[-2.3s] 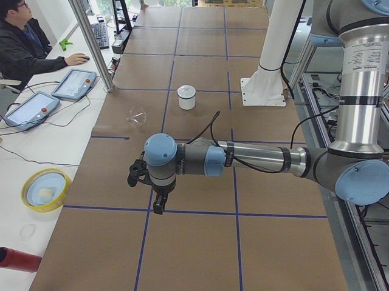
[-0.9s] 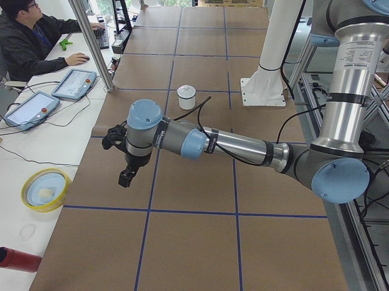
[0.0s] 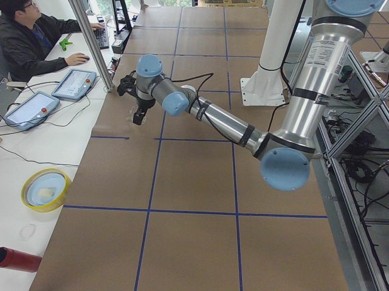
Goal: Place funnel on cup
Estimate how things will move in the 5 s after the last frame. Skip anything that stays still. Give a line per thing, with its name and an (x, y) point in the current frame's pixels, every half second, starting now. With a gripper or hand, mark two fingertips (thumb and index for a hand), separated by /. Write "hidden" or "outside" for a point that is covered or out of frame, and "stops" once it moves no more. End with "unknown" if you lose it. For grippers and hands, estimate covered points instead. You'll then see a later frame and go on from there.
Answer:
white round lid: (186, 91) (186, 91) (186, 91) (186, 91) (186, 91) (186, 91) (187, 88) (188, 85) (189, 92) (192, 108) (194, 115)
robot's left gripper: (140, 123)/(149, 108) (163, 98)/(164, 86) (180, 90)/(179, 79) (184, 91)/(183, 81) (185, 93)/(183, 82) (185, 92)/(184, 85) (186, 90)/(185, 86) (187, 85)/(187, 81) (188, 88)/(189, 84) (192, 105)/(193, 101) (191, 118)/(192, 114)

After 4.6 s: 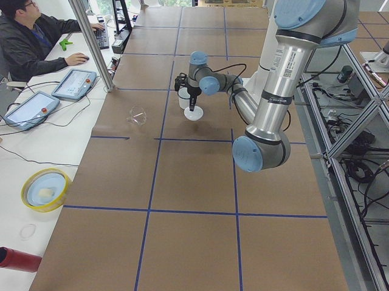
white round lid: (193, 113) (194, 116) (194, 119) stops
clear funnel: (137, 116) (137, 116) (137, 116) (137, 116) (137, 116) (137, 116) (137, 116) (137, 116) (137, 116) (137, 106) (142, 90)
robot's left gripper: (192, 110)/(192, 106) (192, 118)/(193, 114) (192, 120)/(193, 115) (188, 115)/(190, 104) (168, 103)/(163, 89) (153, 110)/(143, 97) (144, 113)/(134, 103) (136, 115)/(127, 106) (133, 111)/(128, 107) (130, 101)/(130, 100) (137, 80)/(137, 80)

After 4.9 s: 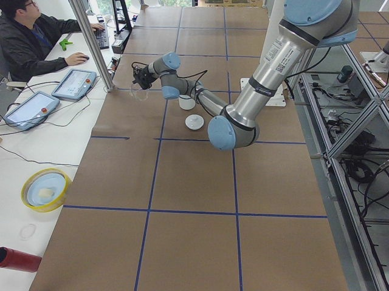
clear funnel: (139, 92) (160, 78) (168, 78) (174, 81) (181, 83) (187, 87) (189, 89) (188, 90) stops
robot's left gripper: (135, 83)/(134, 83) (155, 67)/(155, 67) (172, 66)/(172, 66) (176, 75)/(176, 75) (179, 77)/(179, 77) (186, 80)/(186, 80) (188, 82)/(188, 82) (186, 83)/(186, 83) (184, 83)/(184, 83) (184, 85)/(183, 79) (173, 86)/(175, 75)

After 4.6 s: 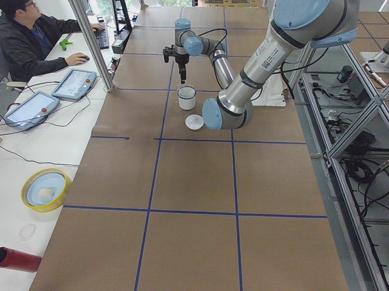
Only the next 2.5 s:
human hand on the right: (97, 29)/(103, 28) (88, 28)/(95, 27) (80, 27)/(86, 26) (72, 27)/(78, 25) outside outside
robot's left gripper: (183, 84)/(181, 76) (165, 92)/(169, 80) (138, 140)/(149, 127) (156, 196)/(163, 176) (168, 208)/(172, 186) (170, 211)/(174, 188)

